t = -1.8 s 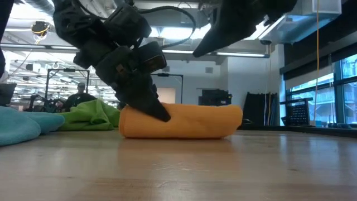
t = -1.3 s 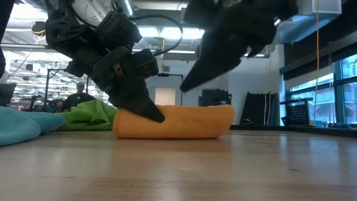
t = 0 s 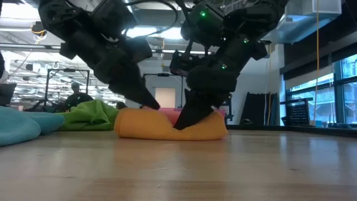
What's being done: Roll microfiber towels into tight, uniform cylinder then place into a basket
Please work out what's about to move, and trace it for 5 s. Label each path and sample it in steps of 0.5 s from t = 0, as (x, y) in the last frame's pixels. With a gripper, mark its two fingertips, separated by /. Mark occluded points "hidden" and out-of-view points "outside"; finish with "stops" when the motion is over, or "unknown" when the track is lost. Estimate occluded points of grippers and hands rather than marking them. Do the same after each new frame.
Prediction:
orange microfiber towel: (171, 126) (173, 126) (175, 126) (177, 126) (179, 127) (179, 126) (178, 125) (179, 124) (180, 125) stops
robot's left gripper: (159, 108)/(157, 106) (173, 97)/(167, 105) (171, 120)/(163, 135) (165, 127)/(159, 137) (163, 136)/(163, 136) (162, 135)/(162, 135) (162, 127)/(162, 127) (167, 115)/(167, 115) (164, 124)/(164, 124) (163, 132)/(163, 132) (164, 130)/(164, 130)
robot's right gripper: (177, 135)/(177, 135) (177, 134)/(177, 134) (178, 133)/(178, 133) (179, 132)/(179, 132) (180, 126)/(180, 127) (194, 97)/(194, 98) (202, 79)/(202, 79) (205, 70)/(204, 70) (198, 103)/(198, 102) (197, 106)/(194, 104) (200, 139)/(194, 128)

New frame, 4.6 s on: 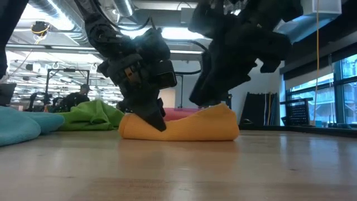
robot's left gripper: (163, 132)/(163, 132) (164, 130)/(164, 130) (164, 130)/(164, 130) (164, 130)/(164, 130) (164, 130)/(164, 130) (163, 130)/(163, 130) (163, 130)/(163, 130) (163, 130)/(163, 130) (163, 130)/(163, 130) (166, 131)/(165, 128) (172, 116)/(168, 112)
robot's right gripper: (196, 104)/(192, 101) (199, 138)/(195, 127) (196, 134)/(192, 123) (190, 126)/(186, 114) (210, 141)/(204, 129) (210, 131)/(204, 120) (207, 125)/(200, 114) (212, 131)/(201, 112) (217, 146)/(207, 129) (215, 147)/(213, 143) (215, 147)/(214, 145)

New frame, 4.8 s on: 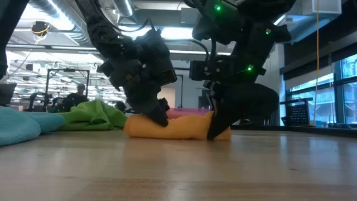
orange microfiber towel: (178, 127) (176, 125) (175, 124) (176, 125) (186, 122) (186, 78) (185, 97) (184, 103) (183, 110) (183, 113) (183, 115)
robot's left gripper: (170, 129)/(166, 125) (166, 101)/(160, 97) (153, 110)/(142, 119) (144, 128)/(132, 138) (148, 123)/(148, 123) (159, 79)/(159, 79) (162, 96)/(162, 96) (163, 106)/(163, 106) (161, 109)/(161, 109) (162, 117)/(162, 118) (157, 107)/(158, 110)
robot's right gripper: (214, 146)/(213, 145) (215, 147)/(214, 146) (215, 148)/(214, 147) (214, 148)/(214, 148) (218, 137)/(218, 136) (210, 84)/(210, 84) (205, 102)/(206, 102) (204, 108)/(204, 108) (203, 116)/(203, 116) (204, 119)/(204, 118) (207, 120)/(210, 117)

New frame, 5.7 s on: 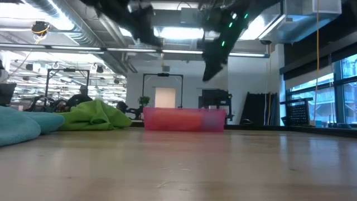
robot's left gripper: (160, 47)/(162, 47) (142, 11)/(139, 3) (118, 21)/(113, 13) (116, 7)/outside outside outside stops
robot's right gripper: (204, 81)/(207, 81) (210, 41)/(209, 46) (225, 45)/(223, 51) (223, 30)/(221, 35) (232, 1)/(230, 7) (240, 2)/(237, 8) outside/(243, 4) (235, 2)/(233, 9) (201, 12)/(200, 18) (141, 31)/(142, 36) (101, 68)/(103, 72)

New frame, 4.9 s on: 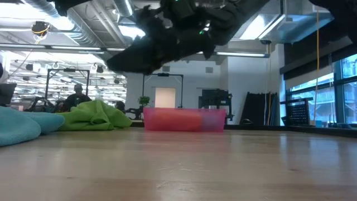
green microfiber towel: (91, 118) (91, 118) (91, 118) (91, 118) (91, 118) (91, 118) (91, 118) (91, 118) (94, 112) (108, 100) (125, 87)
robot's left gripper: outside outside outside outside (100, 64)/(104, 63) (110, 80)/(114, 79) (99, 95)/(104, 96) (96, 105)/(100, 107) (108, 95)/(108, 95) (142, 18)/(142, 18) (143, 16)/(143, 16)
robot's right gripper: (108, 62)/(109, 66) (92, 69)/(94, 74) (140, 31)/(140, 39) (196, 41)/(197, 48) (201, 37)/(201, 44) (200, 33)/(200, 39) (200, 33)/(200, 39) (200, 33)/(200, 39) (200, 34)/(200, 40) (200, 38)/(201, 44) (192, 34)/(192, 40)

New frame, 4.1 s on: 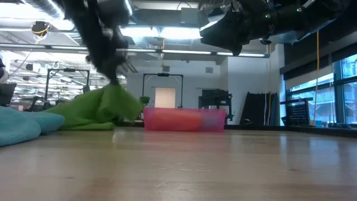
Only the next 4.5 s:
green microfiber towel: (94, 111) (112, 98) (129, 85) (146, 71) stops
robot's left gripper: (116, 84)/(116, 84) (142, 14)/(142, 14) (144, 18)/(144, 18) (146, 21)/(146, 21) (146, 21)/(146, 21) (146, 21)/(146, 21) (146, 21)/(146, 21) (146, 21)/(146, 21) (146, 21)/(146, 21) (146, 26)/(146, 26)
robot's right gripper: (200, 34)/(200, 40) (200, 38)/(201, 44) (190, 30)/(189, 37) (153, 50)/(156, 51) (150, 53)/(155, 49) (158, 56)/(164, 52) (158, 54)/(164, 50) (158, 54)/(163, 51) (157, 40)/(157, 40) outside

